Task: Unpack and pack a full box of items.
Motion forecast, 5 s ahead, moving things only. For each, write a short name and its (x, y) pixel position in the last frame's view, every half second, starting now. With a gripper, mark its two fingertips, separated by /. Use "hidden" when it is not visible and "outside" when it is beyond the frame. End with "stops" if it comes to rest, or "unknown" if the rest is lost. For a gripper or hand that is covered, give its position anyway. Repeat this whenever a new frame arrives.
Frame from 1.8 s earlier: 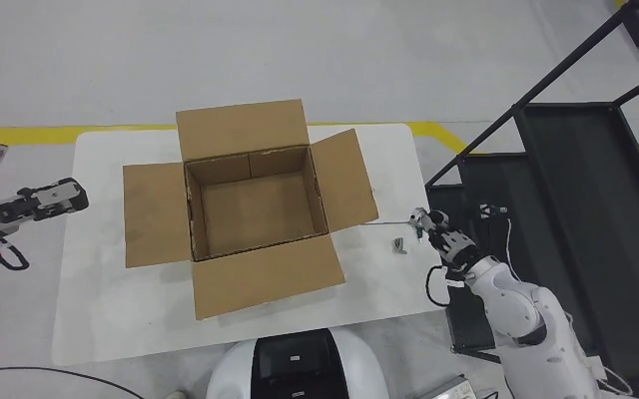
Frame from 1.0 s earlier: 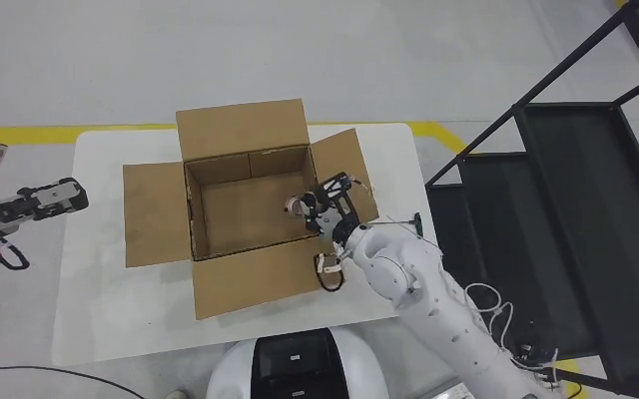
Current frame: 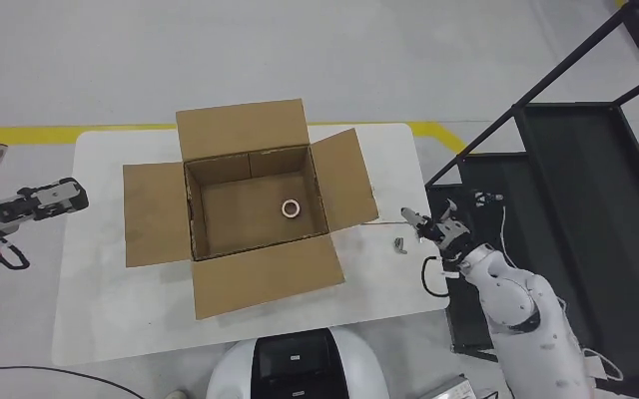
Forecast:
small metal bracket: (399, 245) (399, 245) (399, 245) (396, 245) (402, 220) (381, 191) (297, 203) (261, 211) (271, 220) (275, 223) (275, 223)
robot's right gripper: (399, 211)/(437, 203) (390, 239)/(423, 235) (392, 241)/(404, 239) (394, 242)/(395, 242) (405, 218)/(406, 218) (377, 191)/(378, 191) (274, 213)/(274, 213) (243, 210)/(267, 197) (292, 241)/(313, 211) (379, 207)/(401, 194) (377, 208)/(400, 196)

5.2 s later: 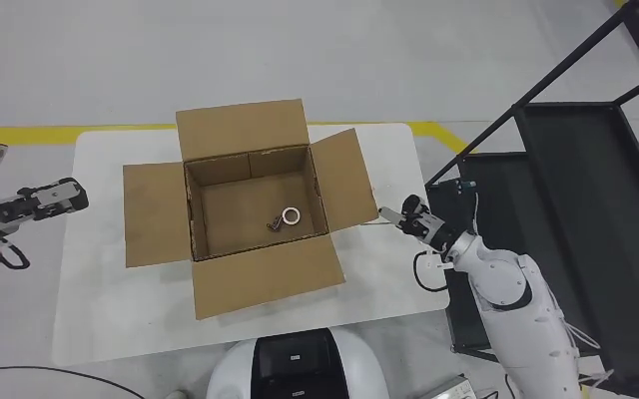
green T-handle hex key: (401, 223) (401, 223) (401, 223) (399, 223) (392, 223) (375, 233) (375, 233) (375, 233) (373, 236) (355, 221) (327, 193)
robot's right gripper: (379, 212)/(405, 202) (394, 228)/(432, 218) (403, 227)/(433, 223) (401, 231)/(426, 227) (410, 224)/(410, 224) (413, 221)/(414, 221) (373, 245)/(404, 232) (376, 243)/(394, 236) (381, 242)/(390, 239) (406, 221)/(407, 221) (449, 164)/(450, 164)

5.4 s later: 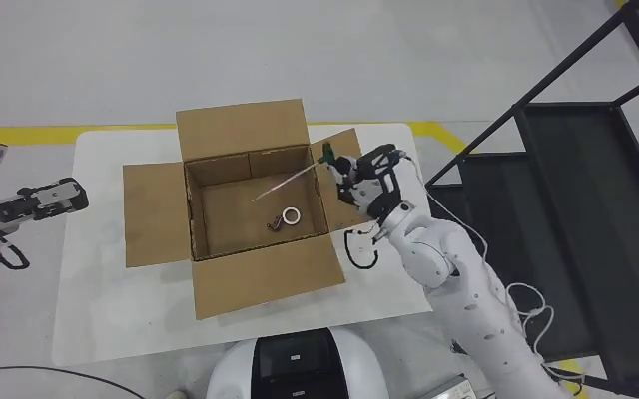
small metal bracket: (275, 223) (275, 223) (281, 226) (281, 226) (281, 226) (285, 228) (295, 233) stops
green T-handle hex key: (305, 171) (243, 213) (249, 216) (249, 216) (249, 216) (254, 216) (267, 215) stops
robot's left gripper: (90, 189)/(73, 189) (90, 189)/(73, 189) (91, 190)/(74, 189) (46, 215)/(53, 195) (72, 222)/(71, 189) (113, 203)/(104, 176) (153, 187)/(142, 166) (156, 167)/(133, 154) (99, 179)/(90, 160) stops
robot's right gripper: (330, 165)/(332, 165) (259, 209)/(273, 196) (273, 209)/(301, 182) (353, 174)/(366, 170) (369, 167)/(389, 172) (334, 203)/(343, 199) (297, 238)/(309, 226) (295, 237)/(308, 225) (294, 235)/(308, 217) stops

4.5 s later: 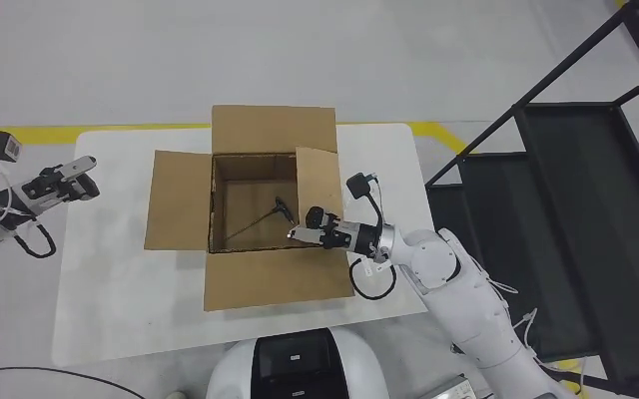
cardboard box: (266, 205) (266, 205) (267, 205) (268, 205) (269, 206) (272, 206) (275, 206) stops
robot's left gripper: (99, 179)/(90, 160) (100, 180)/(91, 160) (133, 181)/(125, 162) (165, 172)/(127, 147) (207, 163)/(173, 141) (135, 170)/(138, 159) (182, 180)/(175, 167) (233, 191)/(234, 195) (248, 192)/(255, 199) (240, 190)/(243, 197) (236, 197)/(244, 205)

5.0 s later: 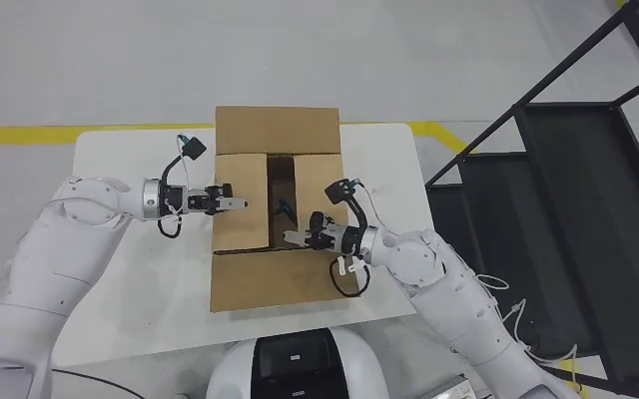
cardboard box: (280, 206) (280, 206) (278, 199) (277, 190) stops
robot's left gripper: (236, 197)/(244, 205) (198, 165)/(183, 149) (132, 156)/(93, 143) (121, 161)/(75, 150) (161, 190)/(129, 193) (205, 210)/(203, 216) (225, 219)/(231, 227) stops
robot's right gripper: (283, 237)/(313, 221) (315, 231)/(342, 221) (328, 285)/(353, 284) (340, 254)/(331, 255) (315, 219)/(314, 221) (301, 214)/(311, 211) (303, 188)/(317, 179) (283, 266)/(277, 247) (304, 207)/(312, 192) (308, 204)/(315, 190) (336, 149)/(353, 140)

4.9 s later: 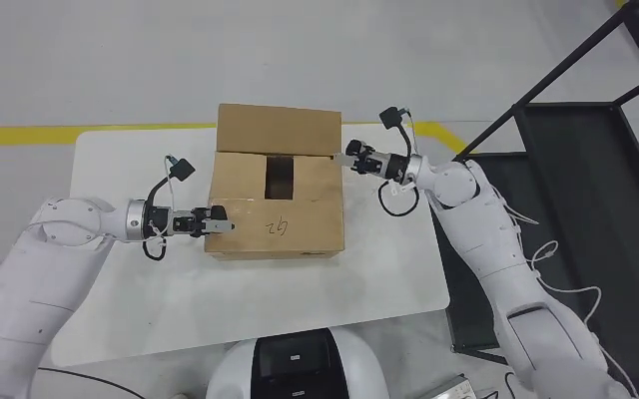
cardboard box: (277, 190) (276, 190) (276, 190) (276, 191) (275, 203) stops
robot's left gripper: (225, 219)/(231, 227) (225, 219)/(231, 227) (227, 221)/(236, 229) (229, 221)/(238, 229) (225, 215)/(230, 226) (220, 201)/(221, 208) (221, 201)/(230, 195) stops
robot's right gripper: (332, 159)/(347, 150) (324, 130)/(349, 127) (327, 111)/(340, 117) (342, 112)/(341, 117) (332, 151)/(330, 149) (327, 181)/(329, 176) (332, 172)/(335, 168) (367, 175)/(383, 169) (367, 201)/(398, 181) stops

